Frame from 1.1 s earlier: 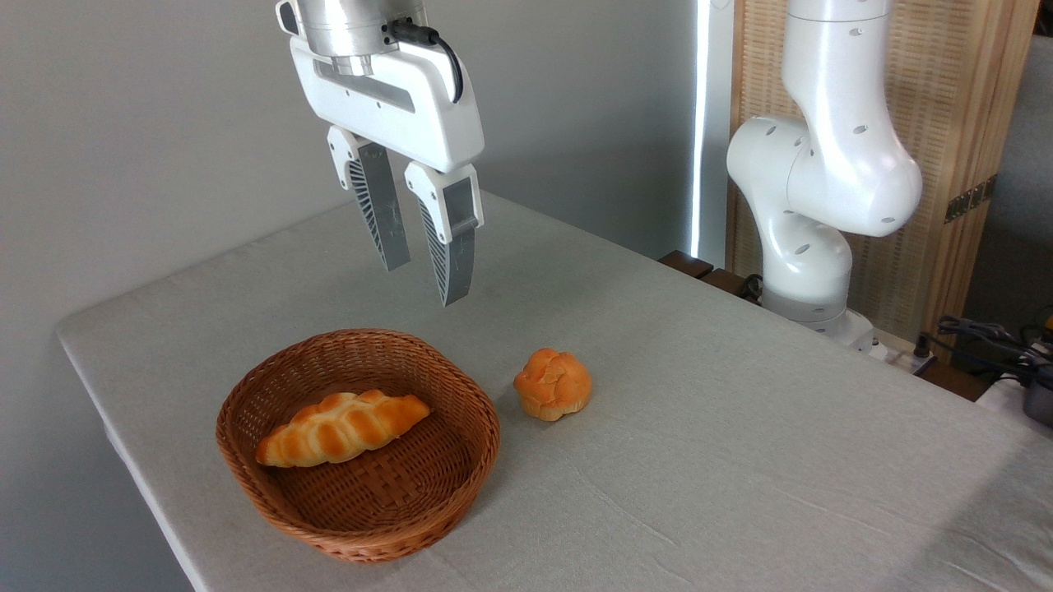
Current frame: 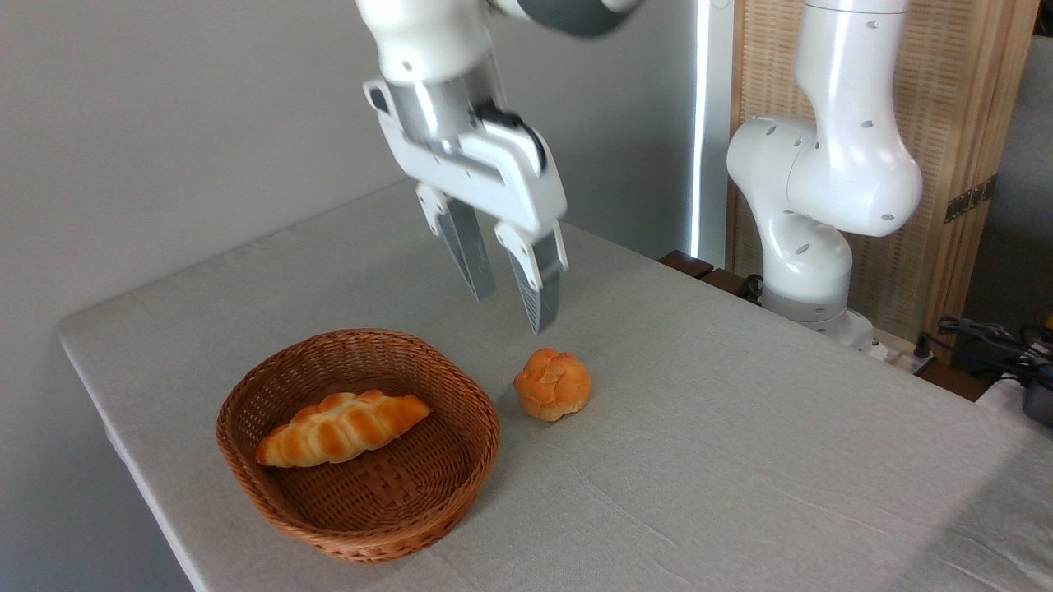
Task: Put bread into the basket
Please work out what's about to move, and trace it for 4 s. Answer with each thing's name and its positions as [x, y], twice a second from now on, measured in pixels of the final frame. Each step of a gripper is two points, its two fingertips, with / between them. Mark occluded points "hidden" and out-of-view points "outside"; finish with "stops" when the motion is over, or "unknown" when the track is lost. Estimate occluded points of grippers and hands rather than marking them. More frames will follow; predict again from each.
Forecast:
round golden bread roll: [553, 385] [554, 387] [555, 388] [553, 381] [540, 335] [400, 359] [401, 446] [404, 460] [406, 474]
robot gripper with gray fingers: [485, 296]/[545, 329] [507, 327]/[555, 353] [529, 358]/[565, 377] [544, 374]/[568, 386] [531, 327]/[548, 337] [397, 342]/[406, 355] [380, 367]/[398, 398] [387, 317]/[421, 353] [394, 267]/[443, 308]

